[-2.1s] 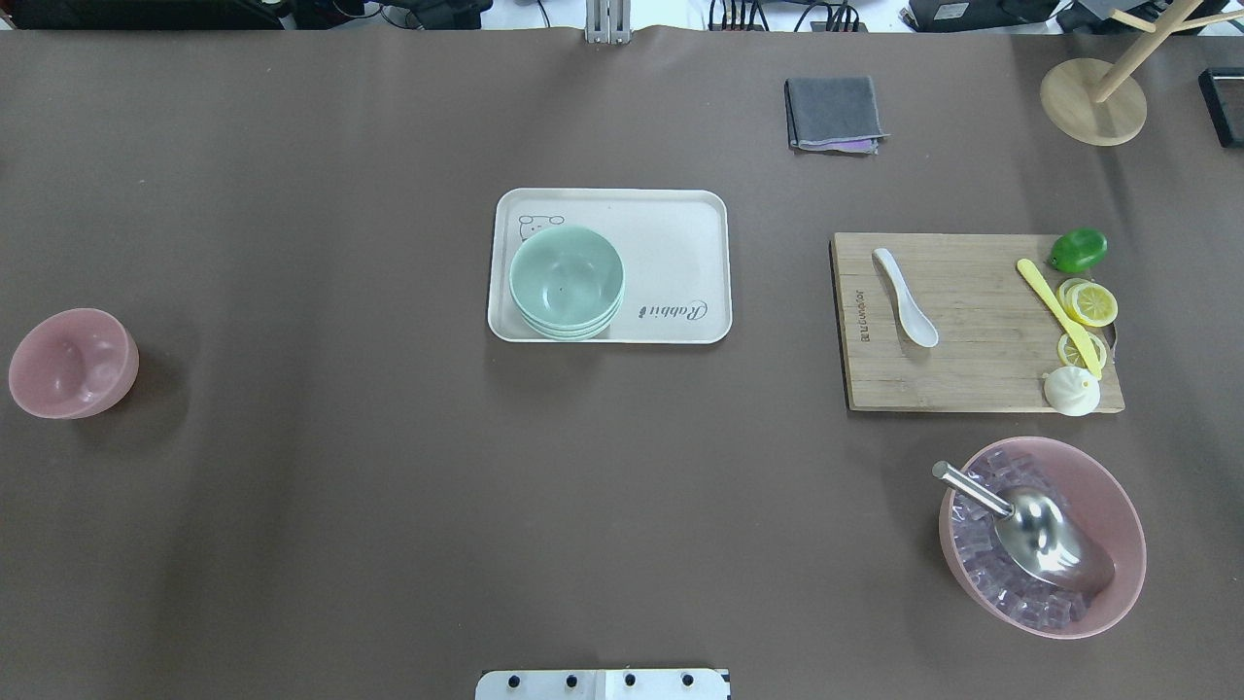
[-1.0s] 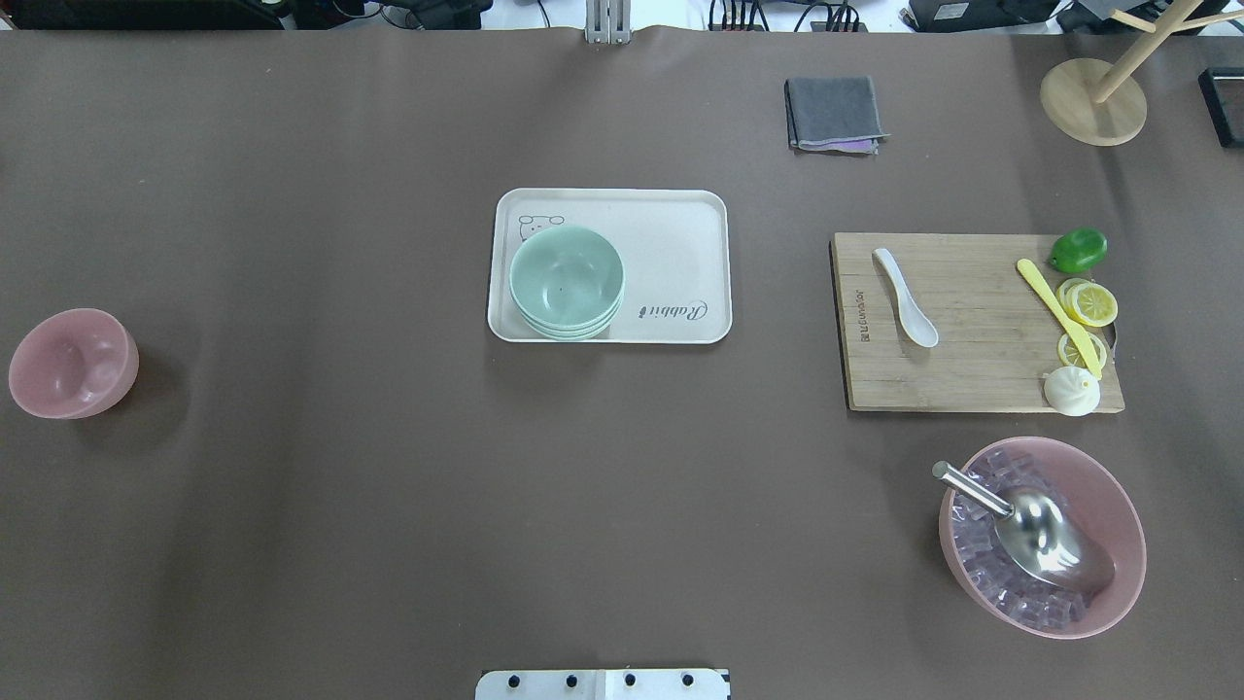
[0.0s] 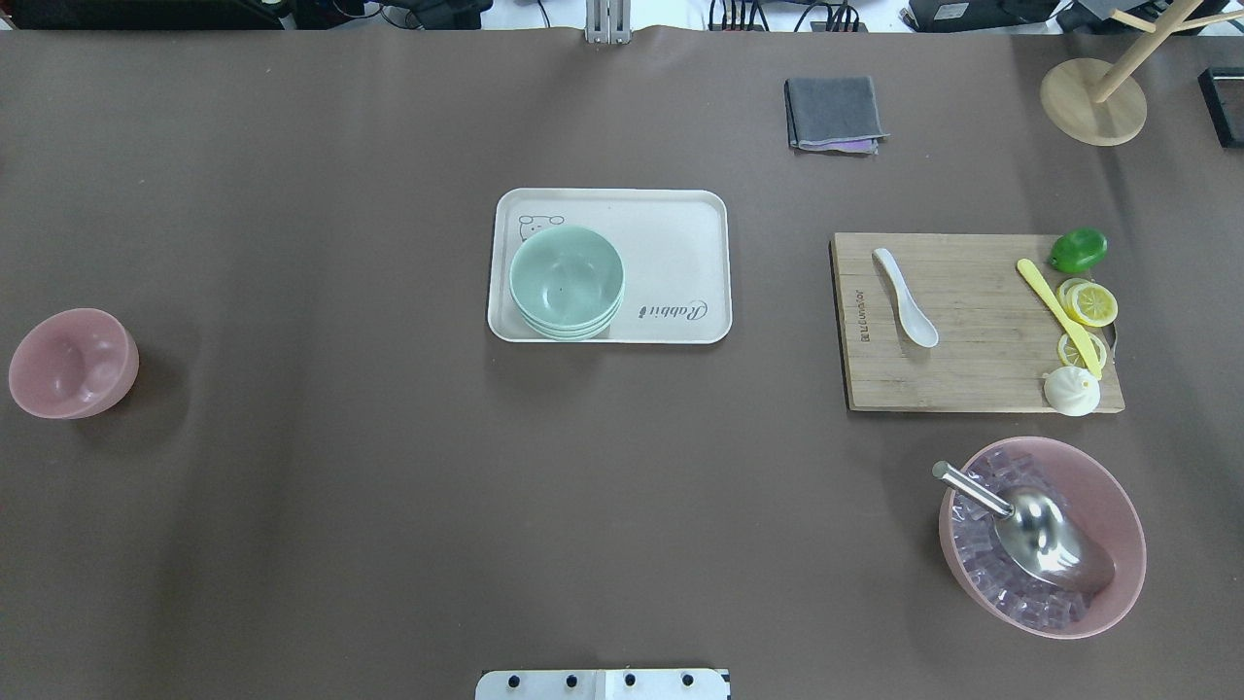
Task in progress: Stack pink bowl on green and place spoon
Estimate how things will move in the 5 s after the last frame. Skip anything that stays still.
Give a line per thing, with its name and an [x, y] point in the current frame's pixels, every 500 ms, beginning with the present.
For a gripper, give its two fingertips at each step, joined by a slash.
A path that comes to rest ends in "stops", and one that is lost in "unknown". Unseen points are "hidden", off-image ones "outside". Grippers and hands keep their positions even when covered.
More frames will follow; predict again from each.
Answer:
small pink bowl: [74, 364] [74, 364] [74, 364] [74, 364] [74, 364] [74, 364] [74, 364] [73, 368] [93, 358] [143, 313] [176, 277]
robot's left gripper: outside outside outside outside outside outside/[33, 300] outside/[40, 358] [6, 369]/[27, 372] [36, 368]/[39, 368] [99, 315]/[101, 314] [145, 268]/[148, 267]
robot's right gripper: outside outside outside outside outside outside outside outside outside [1197, 191]/outside [1039, 200]/[1103, 193]

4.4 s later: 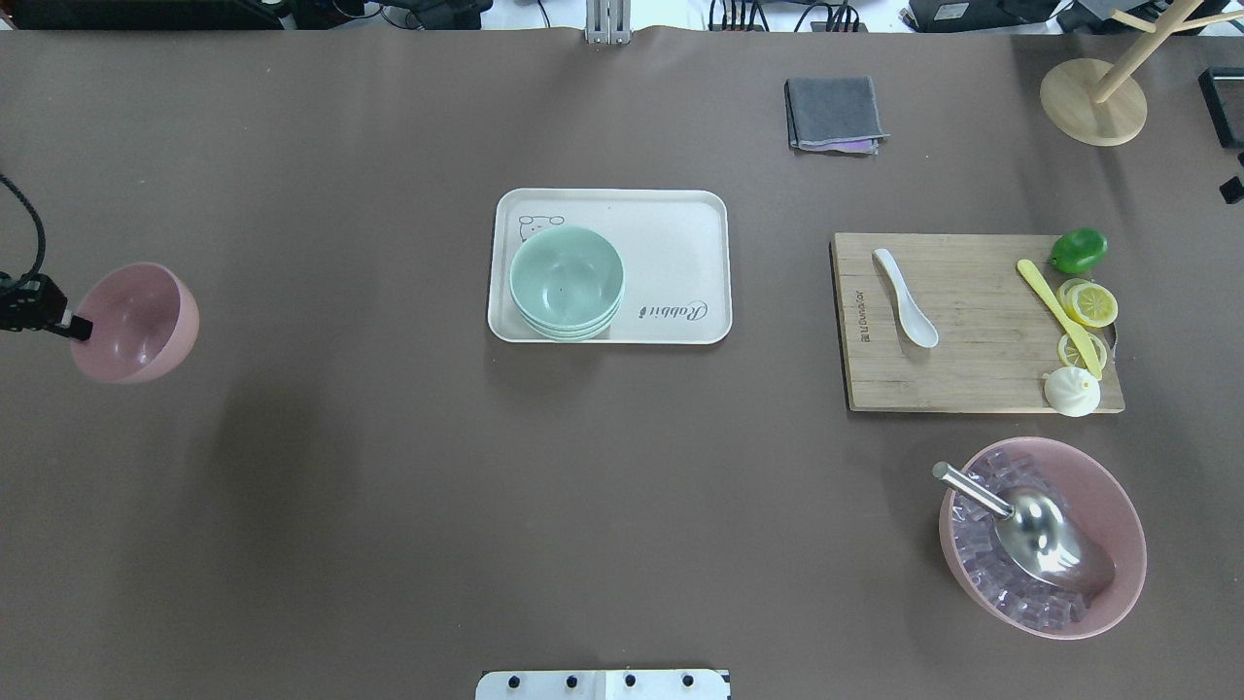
small pink bowl: [134, 323] [167, 287] [200, 251] [220, 229] [221, 228] [234, 216] [258, 194] [357, 172] [515, 212] [565, 241] [562, 246]
white soup spoon: [908, 303] [908, 303] [908, 303] [908, 304] [909, 307] [910, 302] [911, 289] [921, 264] [938, 242] stops
robot's left gripper: [82, 333]/[85, 332] [134, 278]/[137, 277] [159, 254]/[162, 253] [166, 246]/[169, 245] [168, 244]/[170, 243] [167, 245]/[170, 244] [176, 237]/[179, 236] [298, 196]/[300, 195] [463, 237]/[466, 235] [509, 265]/[512, 264] [507, 271]/[509, 270]
robot's right gripper: [1228, 198]/outside [1080, 191]/[1147, 184] [915, 238]/[977, 228] [861, 279]/[920, 269] [869, 286]/[912, 279] [884, 281]/[899, 279] [886, 266]/[898, 264] [896, 234]/[909, 233] [916, 209]/[929, 209] [923, 203]/[936, 203] [923, 202]/[936, 202]

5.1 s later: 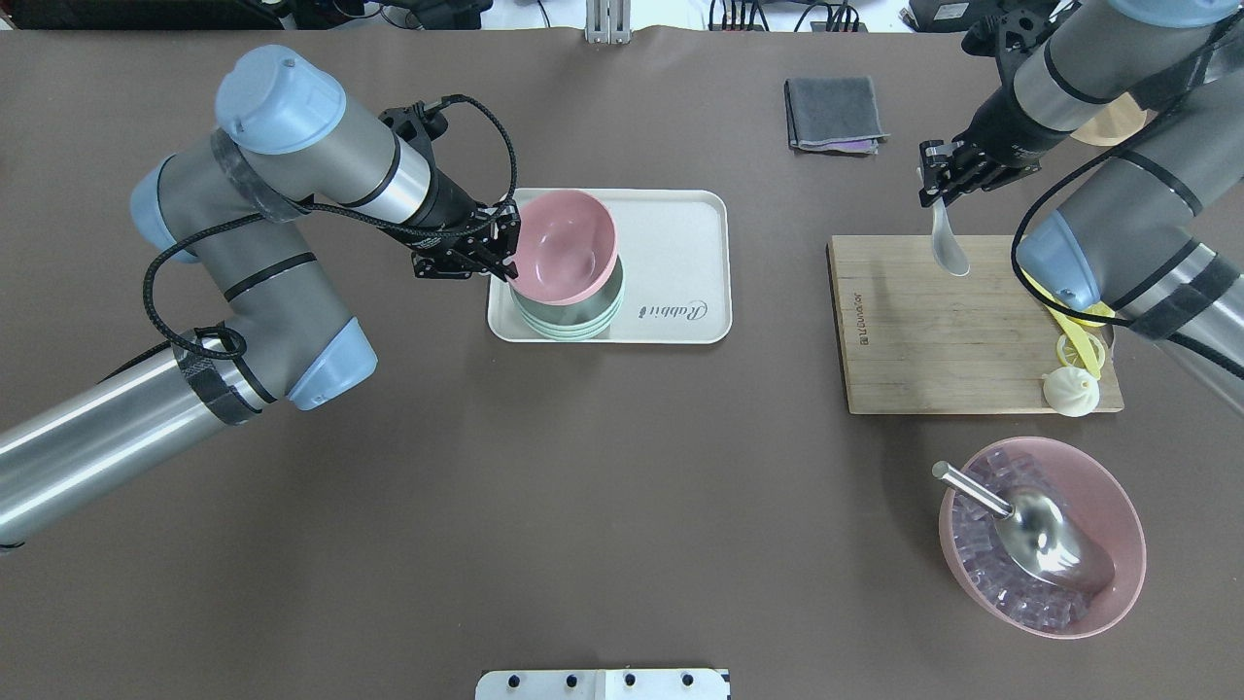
white soup spoon: [945, 235] [943, 234] [941, 234] [852, 227] [733, 219] [627, 218] [582, 242] [572, 253] stops
robot's left gripper: [507, 271]/[510, 270] [506, 275]/[509, 273] [488, 280]/[525, 262] [424, 231]/[489, 193] [181, 176]/[245, 152] [98, 187]/[164, 171] [93, 191]/[159, 176] [94, 193]/[160, 178] [93, 193]/[159, 178] [11, 146]/[81, 134] outside
robot's right gripper: [923, 202]/[936, 202] [923, 202]/[936, 202] [921, 200]/[934, 200] [862, 161]/[875, 163] [715, 150]/[729, 155] [625, 180]/[638, 185] [582, 203]/[595, 208] [569, 207]/[583, 213] [549, 195]/[607, 217] [652, 176]/[728, 190] [950, 192]/[1028, 181]

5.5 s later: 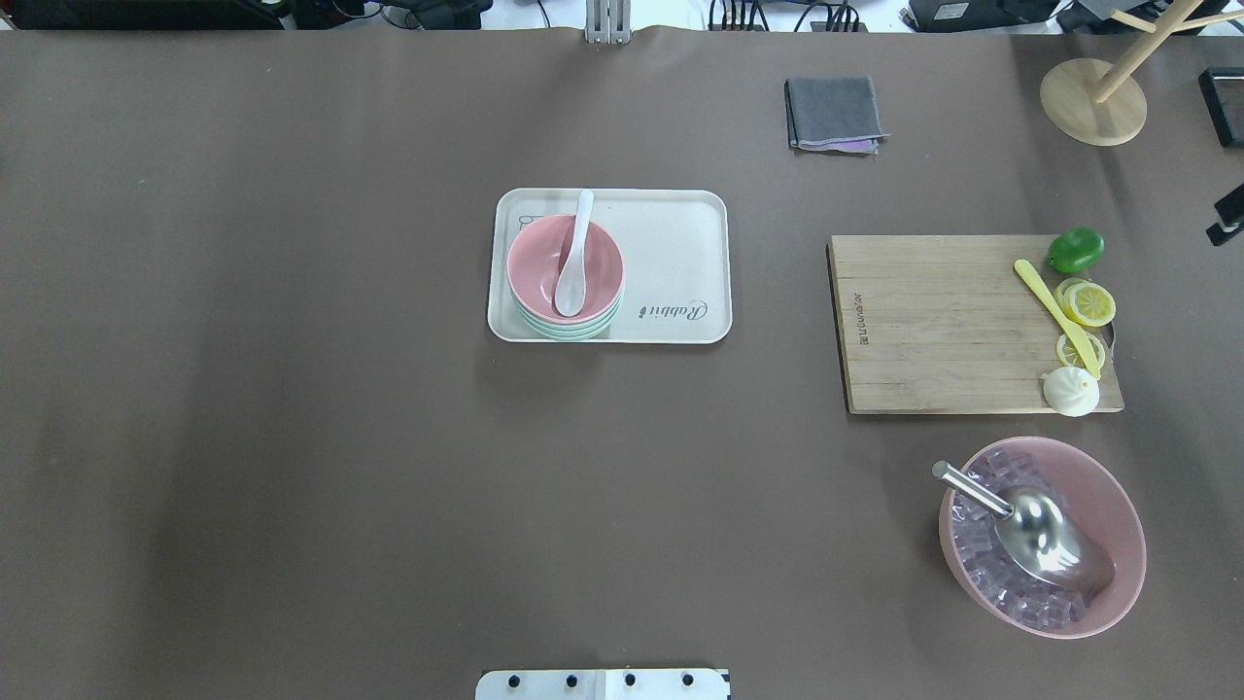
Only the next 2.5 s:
robot's right gripper: [1211, 239]/outside outside outside outside stops

